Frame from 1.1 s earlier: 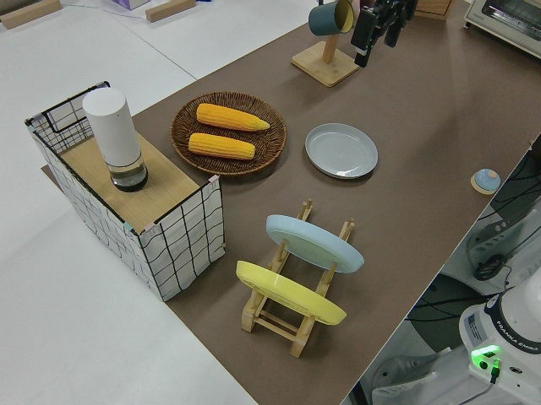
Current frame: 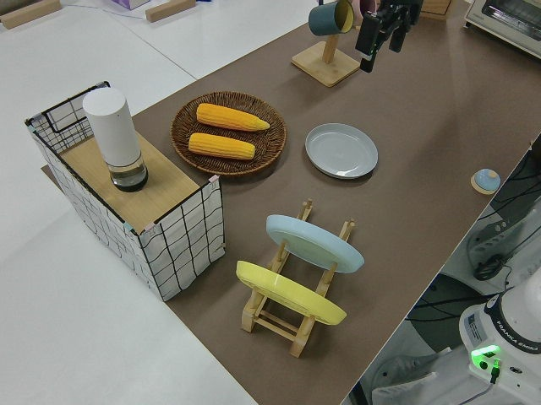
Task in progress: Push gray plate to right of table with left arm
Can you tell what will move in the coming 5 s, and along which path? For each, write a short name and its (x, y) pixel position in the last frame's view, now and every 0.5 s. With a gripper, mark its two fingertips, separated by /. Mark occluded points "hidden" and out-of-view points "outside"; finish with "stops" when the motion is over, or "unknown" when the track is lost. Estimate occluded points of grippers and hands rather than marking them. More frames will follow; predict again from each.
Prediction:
gray plate: (341, 151) (341, 151) (341, 151) (341, 151) (341, 151) (341, 151) (341, 151) (342, 151) (346, 150) (349, 150) (369, 139)
black robot gripper: (366, 71)/(395, 51) (363, 79)/(391, 59) (359, 87)/(386, 67) (351, 102)/(378, 82) (341, 122)/(366, 101) (331, 142)/(354, 120) (328, 165)/(349, 143) (329, 180)/(347, 160) (331, 177)/(344, 162) (334, 174)/(341, 165) (357, 162)/(362, 157)

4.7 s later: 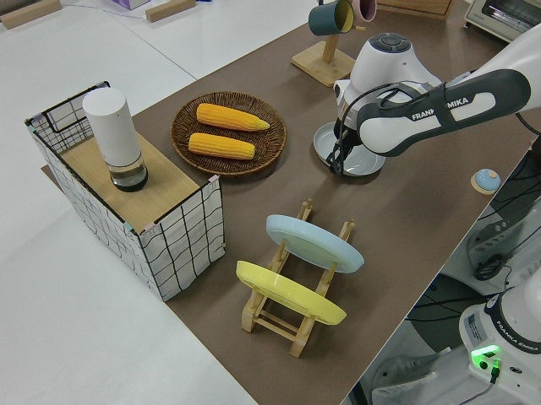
gray plate: (350, 149) (386, 131) (419, 113) (431, 103) (442, 93) (450, 86) stops
black robot gripper: (335, 172)/(340, 166) (377, 154)/(382, 148) (416, 136)/(420, 131) (429, 127)/(433, 121) (443, 118)/(447, 111) (451, 111)/(457, 103) (448, 105)/(456, 95) (418, 77)/(426, 64) (372, 76)/(388, 61) (321, 82)/(347, 65) (308, 88)/(338, 70)

